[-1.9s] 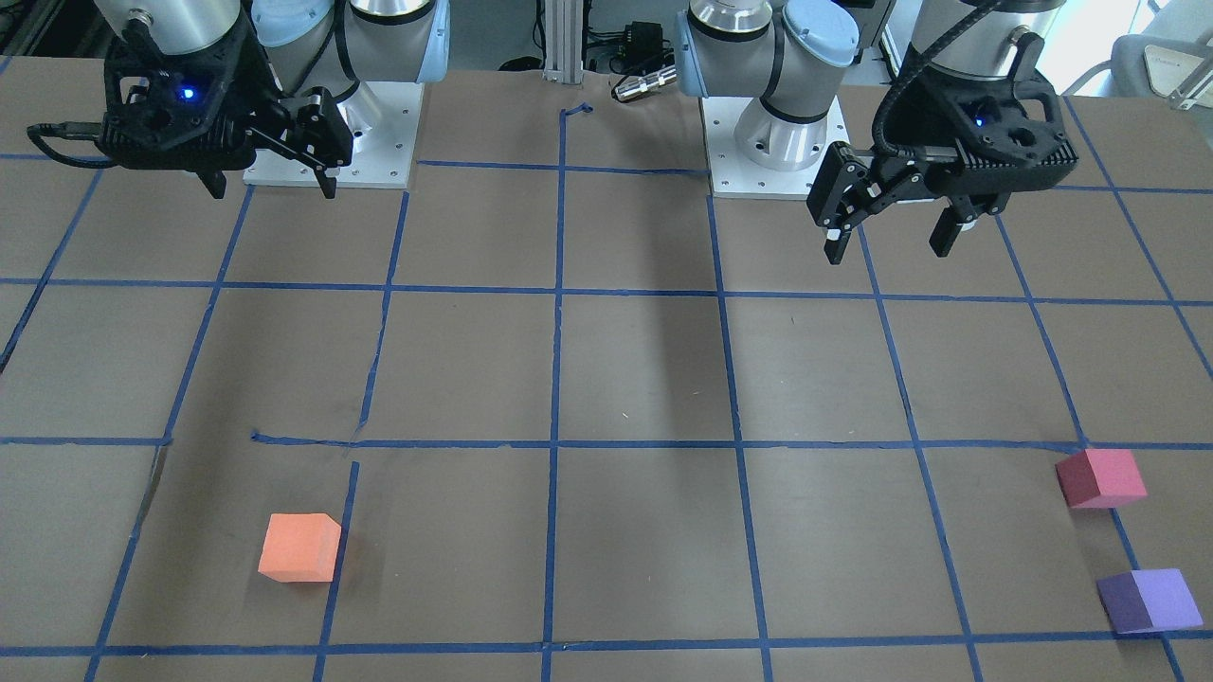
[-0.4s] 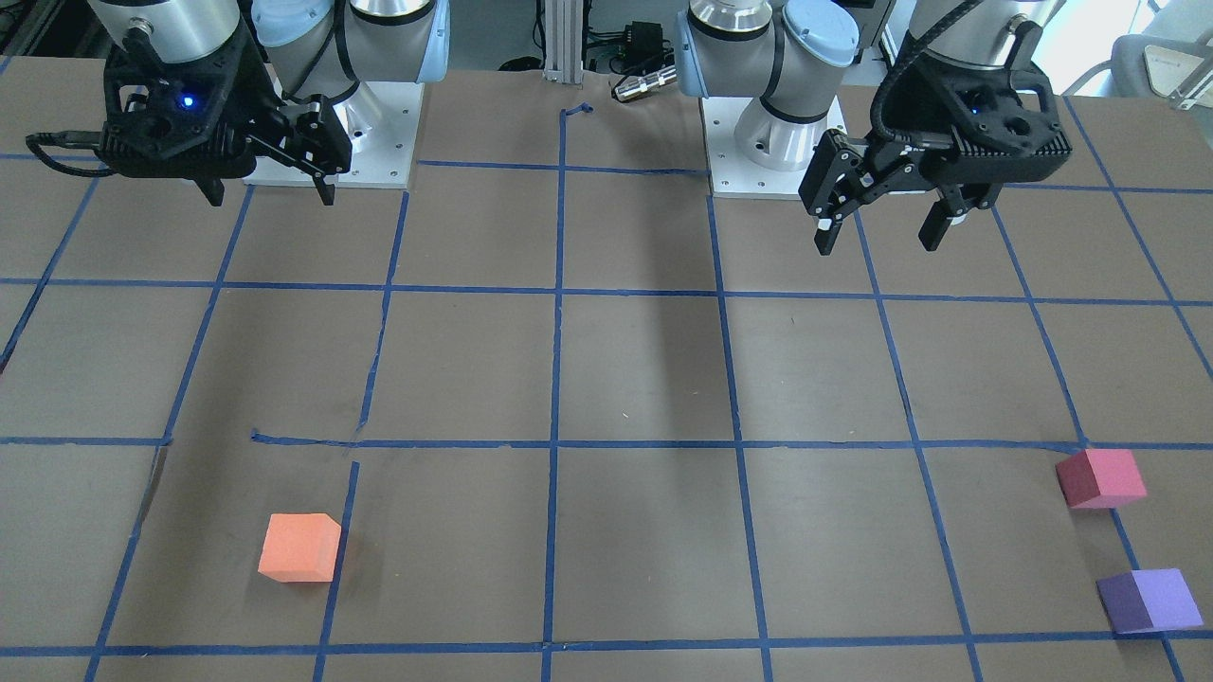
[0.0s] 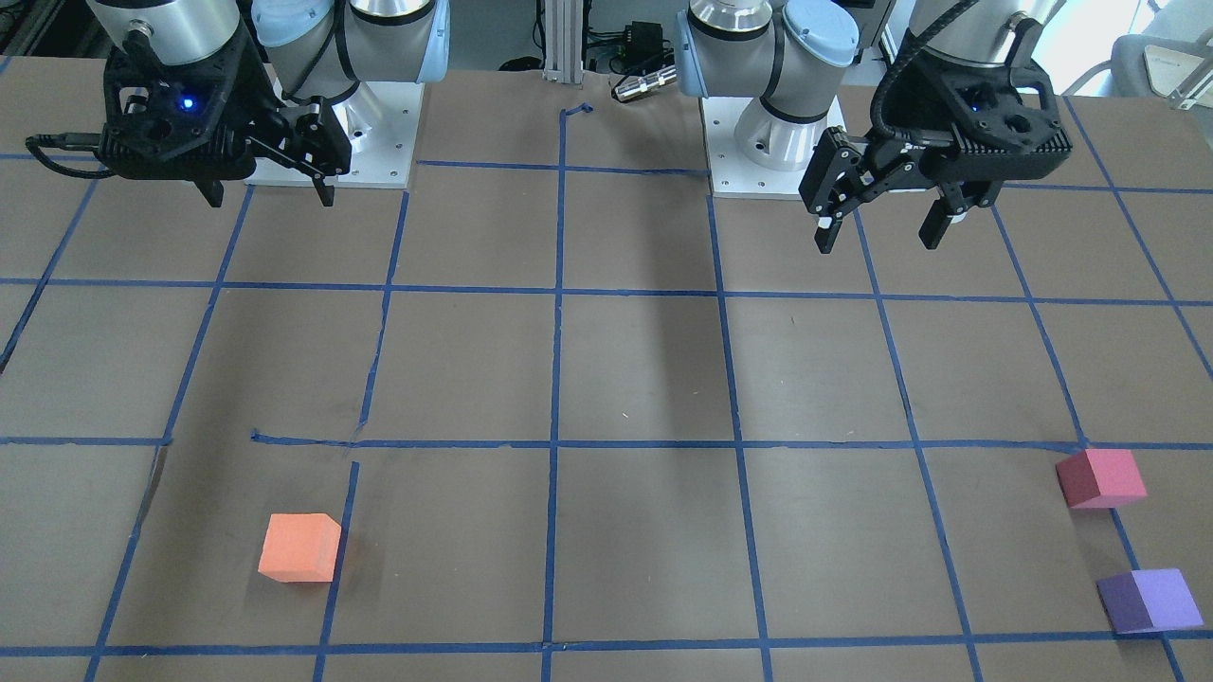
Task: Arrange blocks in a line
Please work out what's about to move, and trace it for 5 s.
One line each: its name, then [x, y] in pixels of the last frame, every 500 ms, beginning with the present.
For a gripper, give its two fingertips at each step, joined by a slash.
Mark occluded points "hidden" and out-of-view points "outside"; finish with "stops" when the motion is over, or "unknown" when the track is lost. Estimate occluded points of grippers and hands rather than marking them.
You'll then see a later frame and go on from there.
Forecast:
orange block: [299, 548] [299, 548] [299, 548] [299, 548] [299, 548] [299, 548] [299, 548] [299, 548] [299, 548] [352, 554] [406, 561]
robot's left gripper: [919, 243]/[824, 247] [918, 244]/[823, 248] [916, 244]/[821, 248] [910, 252]/[818, 257] [912, 247]/[819, 251] [908, 225]/[814, 228] [900, 212]/[806, 213] [894, 220]/[804, 223] [932, 229]/[843, 236] [961, 227]/[869, 236] [947, 234]/[857, 243]
robot's right gripper: [326, 201]/[225, 202] [316, 216]/[212, 217] [317, 260]/[218, 261] [311, 361]/[212, 360] [322, 531]/[229, 531] [327, 579]/[239, 578] [330, 572]/[247, 570] [341, 548]/[262, 546] [340, 543]/[267, 542] [320, 551]/[273, 550] [362, 570]/[313, 568]

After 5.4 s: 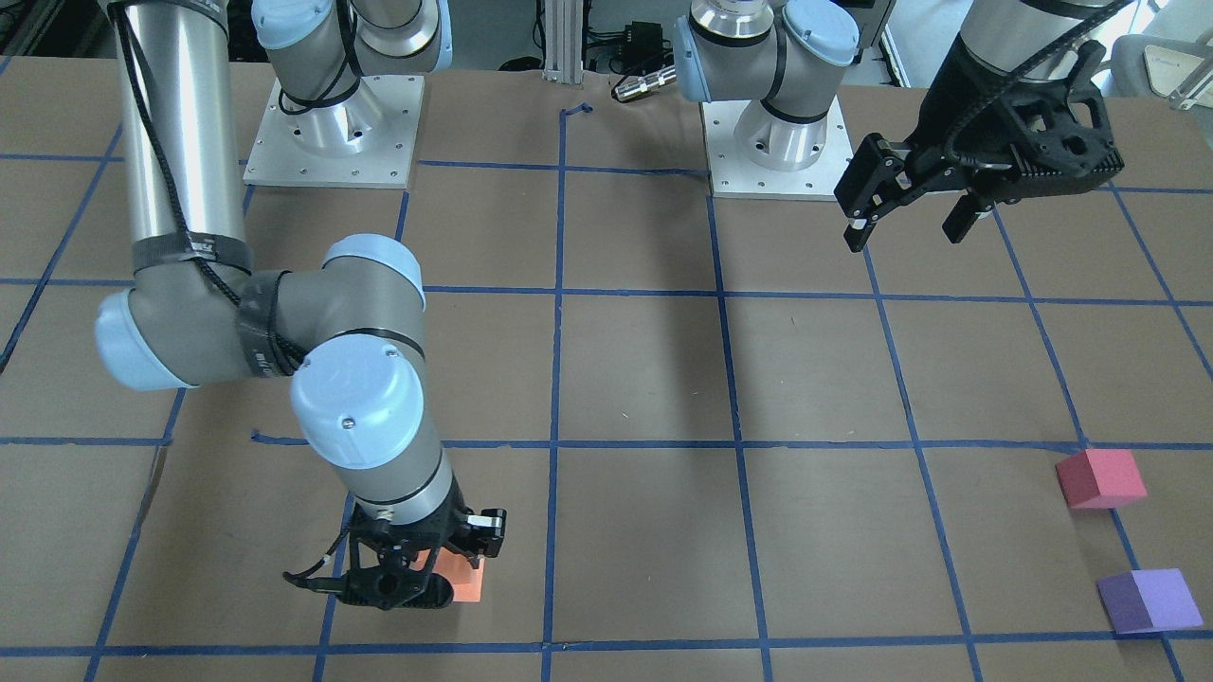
orange block: [449, 566] [533, 556] [590, 549] [591, 549] [593, 549] [593, 549] [593, 549] [593, 549] [593, 549] [593, 549] [628, 559]
robot's left gripper: [944, 236]/[854, 245] [946, 233]/[856, 241] [943, 232]/[852, 237] [937, 253]/[848, 258] [939, 342]/[851, 349] [867, 435]/[785, 443] [738, 498]/[661, 511] [654, 538]/[578, 553] [632, 546]/[557, 556] [628, 541]/[558, 549] [615, 547]/[569, 552]
robot's right gripper: [475, 557]/[427, 555] [593, 543]/[549, 544] [610, 537]/[565, 539] [625, 528]/[548, 530] [550, 499]/[463, 496] [393, 407]/[294, 409] [318, 310]/[220, 315] [314, 245]/[215, 249] [316, 208]/[218, 211] [300, 209]/[199, 208] [299, 214]/[198, 213]

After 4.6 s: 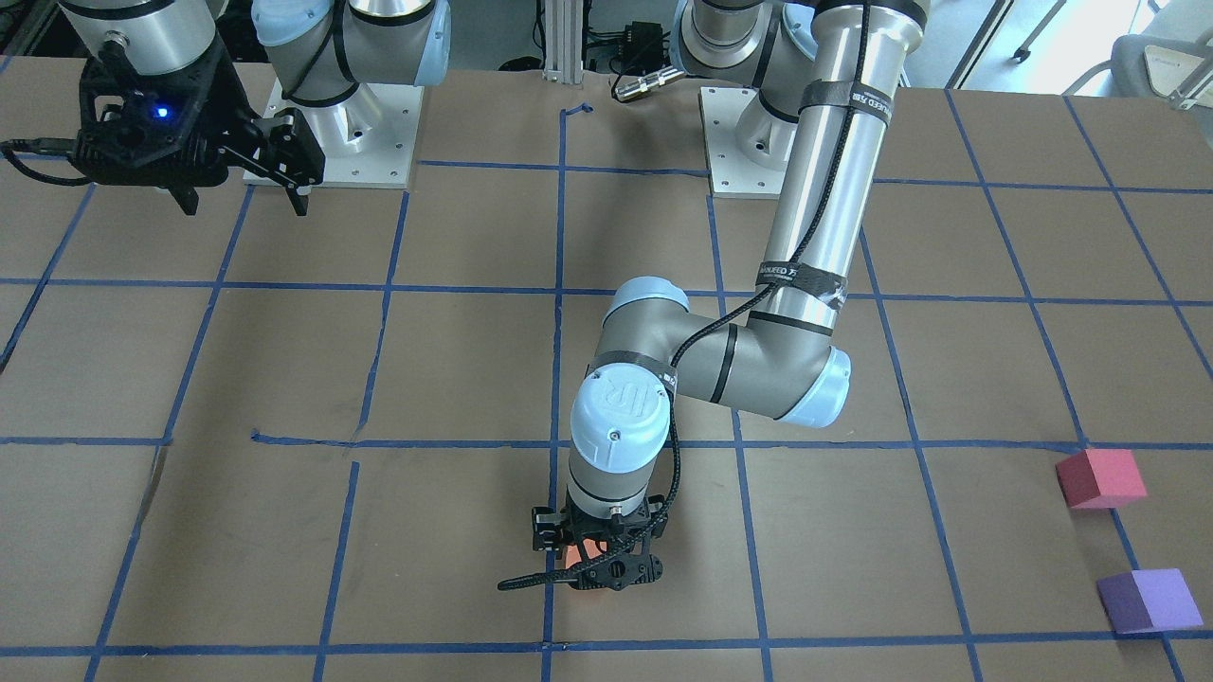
orange block: [593, 549] [633, 561] [674, 572] [829, 554] [1006, 530] [1116, 509] [1172, 505] [1167, 518] [1161, 526] [1155, 527] [1148, 529]
robot's left gripper: [627, 541]/[559, 549] [612, 548]/[571, 552] [669, 560]/[626, 567] [827, 546]/[787, 551] [1010, 520]/[971, 527] [1147, 491]/[1107, 495] [1180, 499]/[1139, 500] [1171, 517]/[1133, 520] [1165, 520]/[1128, 523] [1158, 522]/[1121, 524] [1150, 523]/[1114, 525]

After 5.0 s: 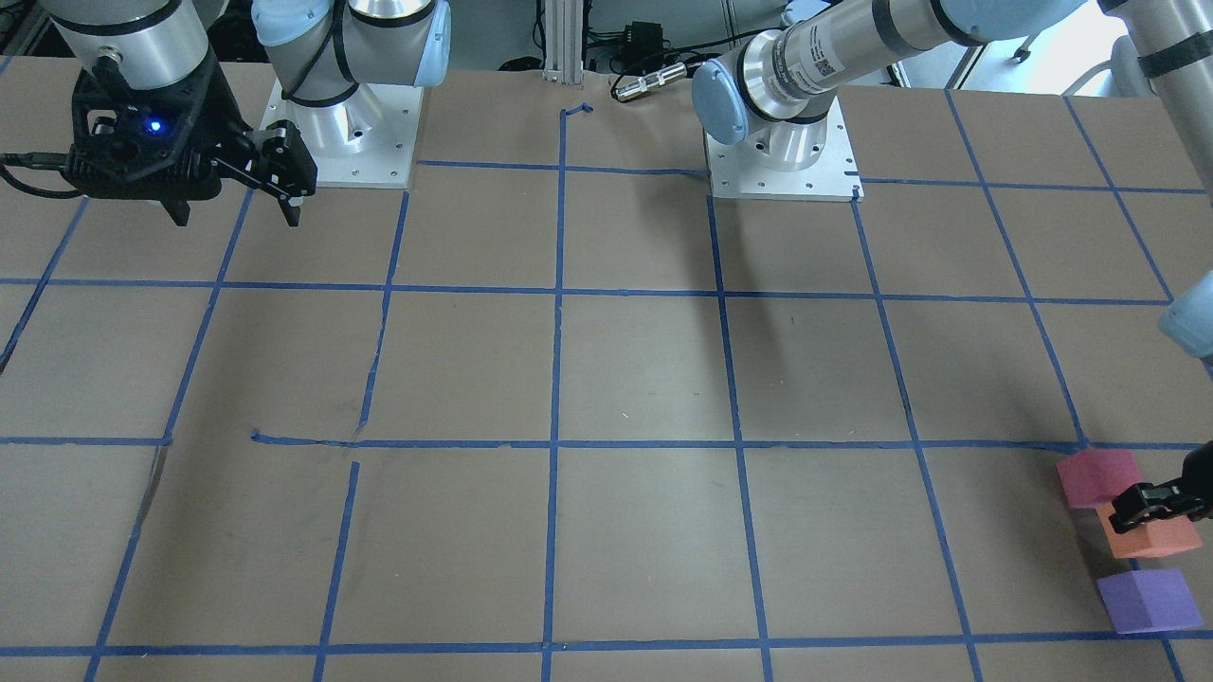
orange block: [1149, 529] [1139, 530] [1129, 531] stops
robot's left gripper: [1151, 523]/[1115, 525] [1140, 524]/[1104, 526] [1132, 529]/[1097, 531] [1129, 532]/[1094, 534] [1127, 531]/[1092, 533] [1130, 533]/[1095, 535] [1130, 534]/[1094, 536] [1134, 534]/[1091, 535] [1161, 531]/[1095, 533] outside/[1140, 497] outside/[1178, 336]

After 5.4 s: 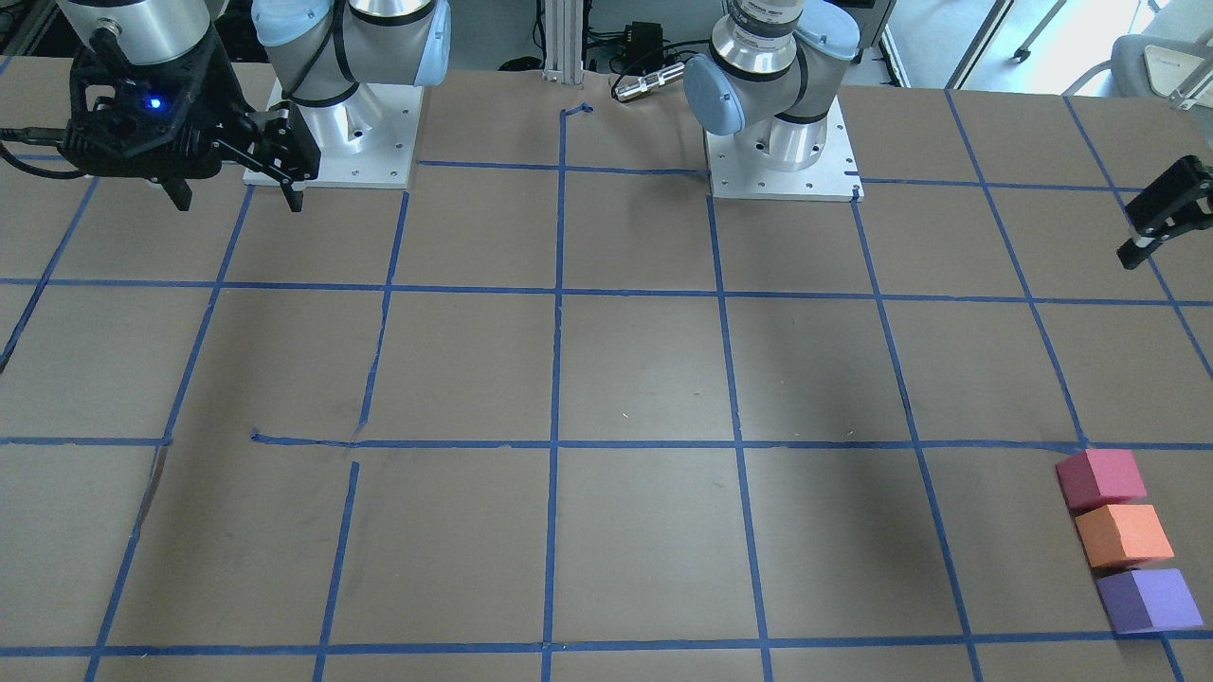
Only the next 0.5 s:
robot's left gripper: outside/[1127, 264] [1086, 267]/[993, 266]
robot's right gripper: [296, 206]/[193, 204] [317, 193]/[216, 195]

